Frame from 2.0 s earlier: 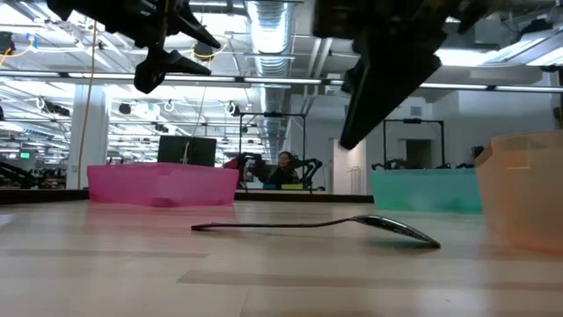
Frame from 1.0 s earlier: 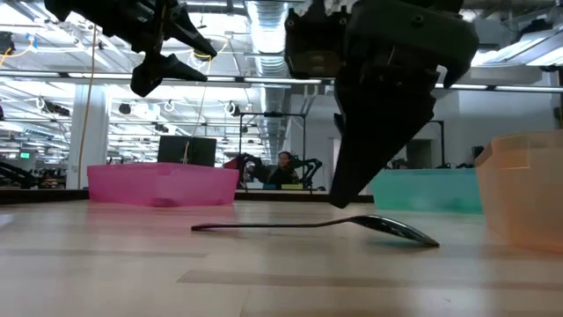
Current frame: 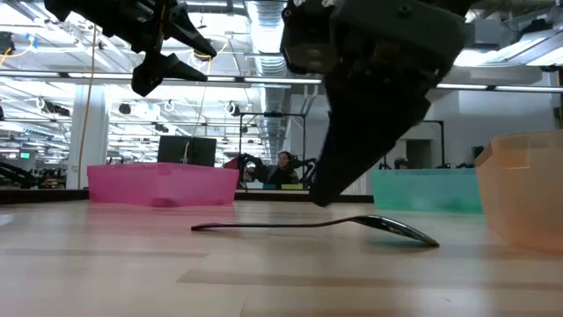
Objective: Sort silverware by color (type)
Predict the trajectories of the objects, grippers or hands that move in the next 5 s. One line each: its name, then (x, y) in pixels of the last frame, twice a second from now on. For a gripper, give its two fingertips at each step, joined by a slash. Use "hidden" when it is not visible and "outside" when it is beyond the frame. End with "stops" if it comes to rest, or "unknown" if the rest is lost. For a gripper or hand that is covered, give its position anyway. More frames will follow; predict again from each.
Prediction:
dark metal spoon: (325, 224) (325, 224) (340, 224) (347, 224) (345, 197) (335, 118) (384, 83) (448, 61) (512, 40) (550, 83) hidden
robot's right gripper: (319, 204)/(323, 205) (319, 223)/(323, 219) (360, 250)/(359, 244) (363, 250)/(363, 249) (349, 215)/(349, 215) (321, 132)/(321, 133) (338, 73)/(339, 75) (411, 53)/(411, 54) (500, 45)/(501, 46) outside outside

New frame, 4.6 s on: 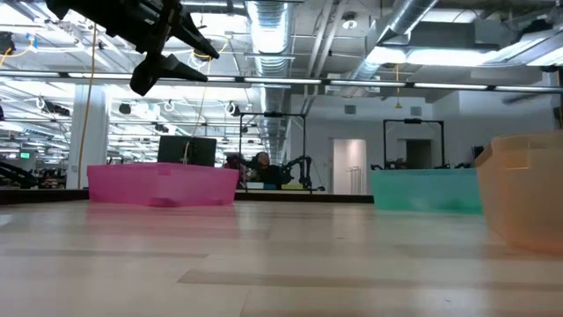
robot's left gripper: (208, 78)/(218, 58) (207, 79)/(218, 60) (207, 79)/(217, 61) (206, 80)/(217, 62) (206, 80)/(217, 61) (209, 76)/(219, 56) (212, 55)/(220, 32) (201, 17)/outside (195, 16)/outside (175, 14)/outside (164, 22)/outside
robot's right gripper: outside outside outside outside outside outside (522, 17)/(519, 49) outside outside outside outside

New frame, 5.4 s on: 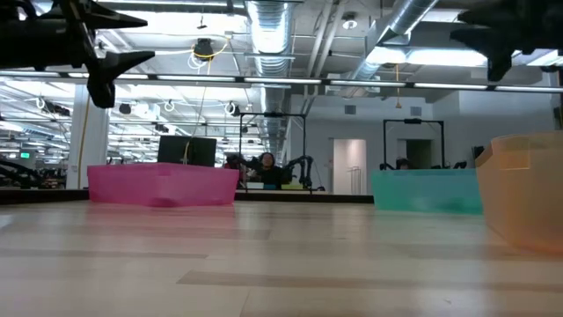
robot's left gripper: (154, 52)/(148, 25) (151, 63)/(145, 37) (144, 85)/(142, 63) (136, 99)/(136, 79) (128, 99)/(127, 79) (127, 100)/(126, 79) (65, 63)/(24, 22) outside (30, 10)/outside (26, 9)/outside (26, 9)/outside
robot's right gripper: (456, 20)/(449, 36) (442, 50)/(436, 65) (439, 65)/(433, 78) (435, 88)/(431, 99) (432, 95)/(429, 104) (430, 100)/(428, 109) stops

